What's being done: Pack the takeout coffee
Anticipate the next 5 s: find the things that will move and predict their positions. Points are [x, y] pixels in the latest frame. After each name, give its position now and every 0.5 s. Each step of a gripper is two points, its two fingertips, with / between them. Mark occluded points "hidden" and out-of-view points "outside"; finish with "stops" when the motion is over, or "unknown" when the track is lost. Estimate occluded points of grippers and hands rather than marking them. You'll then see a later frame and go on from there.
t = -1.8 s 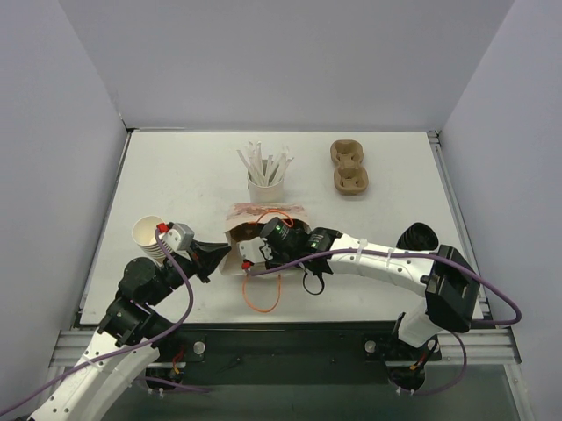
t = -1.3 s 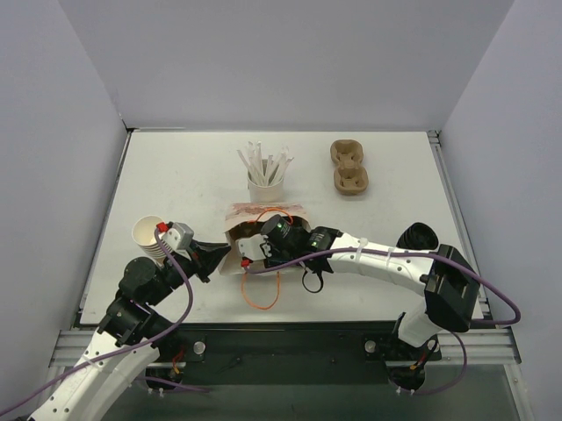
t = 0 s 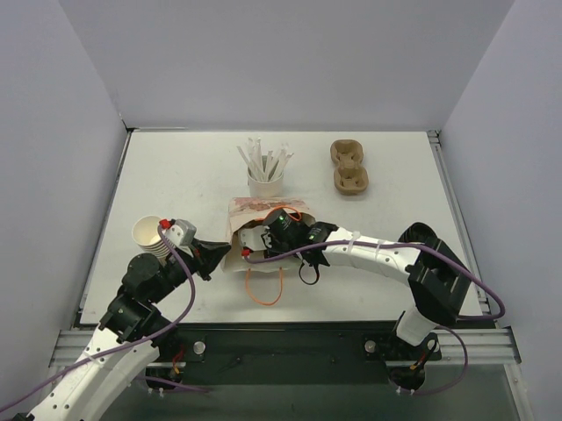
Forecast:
brown pulp cup carrier: hidden hidden hidden [267, 224] [267, 225] [267, 227] [267, 230] [265, 234] [264, 239] hidden hidden
robot's left gripper: [229, 245]/[229, 245] [229, 244]/[229, 244] [230, 242]/[230, 242] [230, 238]/[230, 238] [231, 233]/[231, 233] [231, 232]/[231, 232] [230, 228]/[230, 228] [229, 223]/[229, 223] [228, 216]/[229, 217] [223, 204]/[233, 207] [210, 195]/[231, 202]
robot's right gripper: [287, 235]/[285, 214] [286, 234]/[285, 213] [286, 235]/[286, 212] [288, 239]/[289, 213] [291, 242]/[292, 213] [290, 244]/[292, 213] [289, 246]/[291, 218] [277, 244]/[280, 218] [269, 234]/[276, 207] [274, 178]/[292, 156] [305, 134]/[327, 128]

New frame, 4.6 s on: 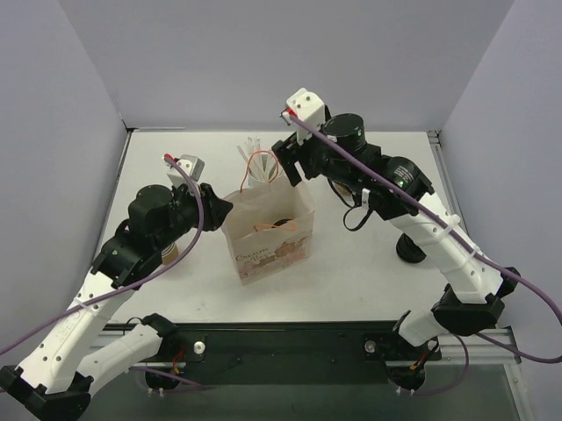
white wrapped straw: [277, 167] [277, 167] [277, 167] [277, 167] [277, 167] [277, 165] [281, 150] [303, 126] [316, 154] [291, 190] hidden
robot's left gripper: [221, 201]/[231, 204] [201, 192]/[231, 202] [189, 203]/[221, 213] [189, 204]/[221, 214] [192, 204]/[224, 214] [192, 204]/[223, 213] [193, 205]/[225, 212] [186, 202]/[218, 210] [185, 201]/[218, 210] [186, 201]/[218, 211] [179, 207]/[213, 214]
robot's right gripper: [281, 157]/[303, 139] [302, 137]/[319, 135] [287, 141]/[298, 140] [284, 145]/[291, 144] [283, 139]/[286, 139] [283, 139]/[283, 139] [289, 120]/[289, 120] [322, 89]/[322, 89] [346, 131]/[346, 131] [299, 157]/[300, 157] [258, 188]/[259, 187]

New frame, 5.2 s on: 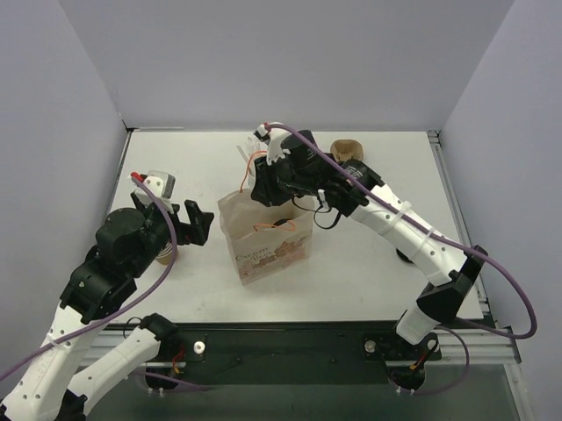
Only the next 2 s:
robot's left gripper: [178, 207]/[212, 214] [180, 206]/[213, 214] [186, 202]/[219, 210] [193, 204]/[224, 212] [191, 204]/[222, 211]
robot's right gripper: [252, 196]/[254, 195] [254, 206]/[263, 201] [267, 201]/[299, 185] [284, 203]/[319, 194] [289, 205]/[324, 197]

